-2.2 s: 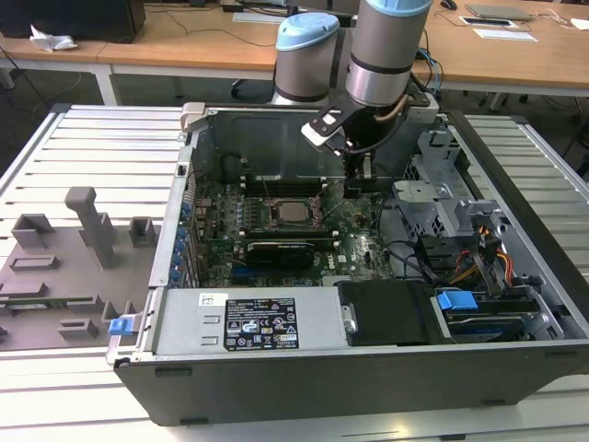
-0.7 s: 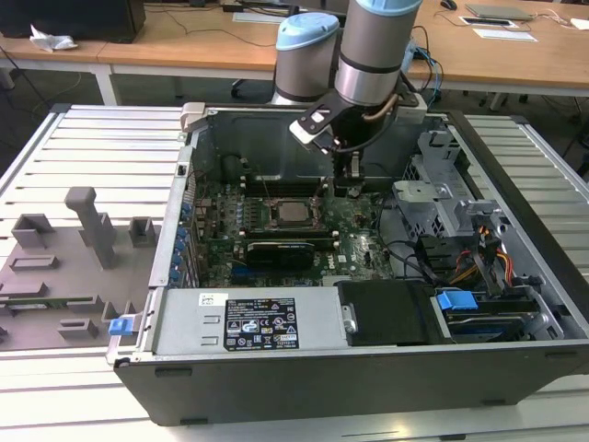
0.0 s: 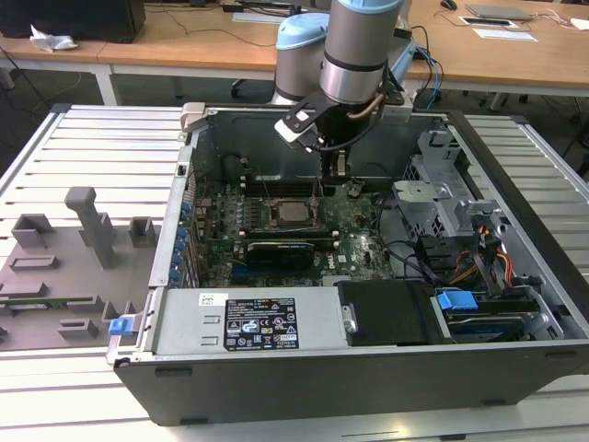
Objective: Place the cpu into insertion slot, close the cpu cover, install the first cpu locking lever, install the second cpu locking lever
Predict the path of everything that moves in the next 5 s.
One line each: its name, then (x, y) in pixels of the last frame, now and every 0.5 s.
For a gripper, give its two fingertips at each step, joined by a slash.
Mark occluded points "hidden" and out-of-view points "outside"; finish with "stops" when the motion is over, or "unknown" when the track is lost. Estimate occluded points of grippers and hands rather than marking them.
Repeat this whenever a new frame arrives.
metal CPU socket cover: (314, 197) (301, 207) (295, 211) stops
gripper: (327, 194)/(327, 194) (323, 194)/(323, 193) (320, 194)/(320, 194) (310, 196)/(310, 196) (302, 198)/(302, 198) (297, 201)/(297, 200) stops

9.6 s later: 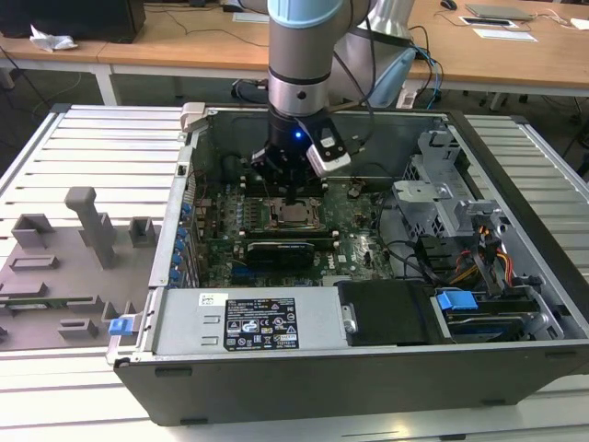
gripper: (291, 202)/(291, 202) (290, 203)/(290, 203) (289, 205)/(289, 205) (288, 206)/(288, 206) (285, 207)/(284, 207) (282, 210)/(282, 210) stops

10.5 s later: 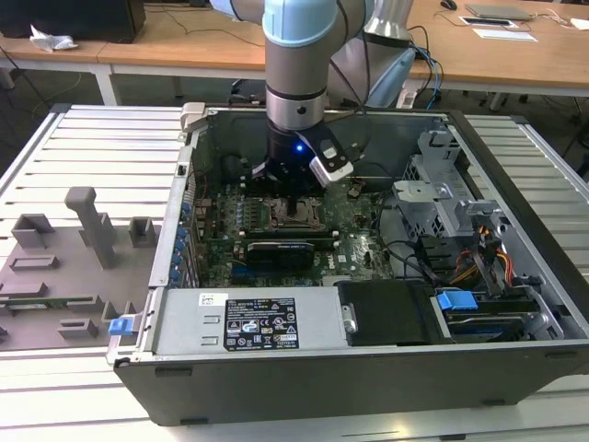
gripper: (292, 211)/(292, 211) (295, 209)/(294, 209) (295, 203)/(295, 203) (296, 197)/(296, 197) (296, 195)/(296, 195) (296, 195)/(296, 195) (296, 195)/(296, 195) (296, 195)/(296, 195) (297, 190)/(297, 190) (296, 190)/(296, 190) (290, 190)/(289, 190)

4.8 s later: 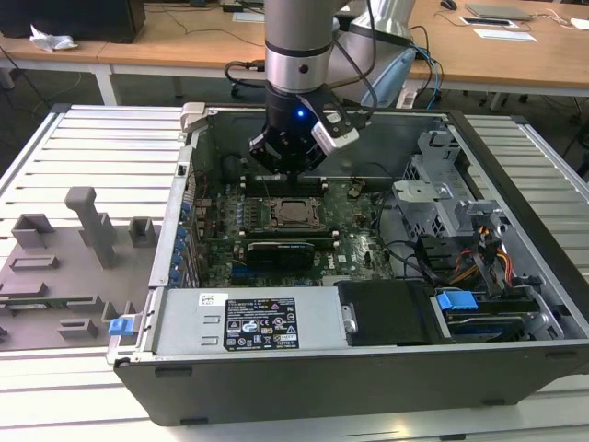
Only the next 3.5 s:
gripper: (292, 190)/(292, 190) (285, 190)/(285, 190) (276, 190)/(276, 190) (269, 190)/(269, 190) (263, 190)/(262, 190) (259, 187)/(259, 188) (255, 182)/(255, 182) (253, 177)/(252, 177)

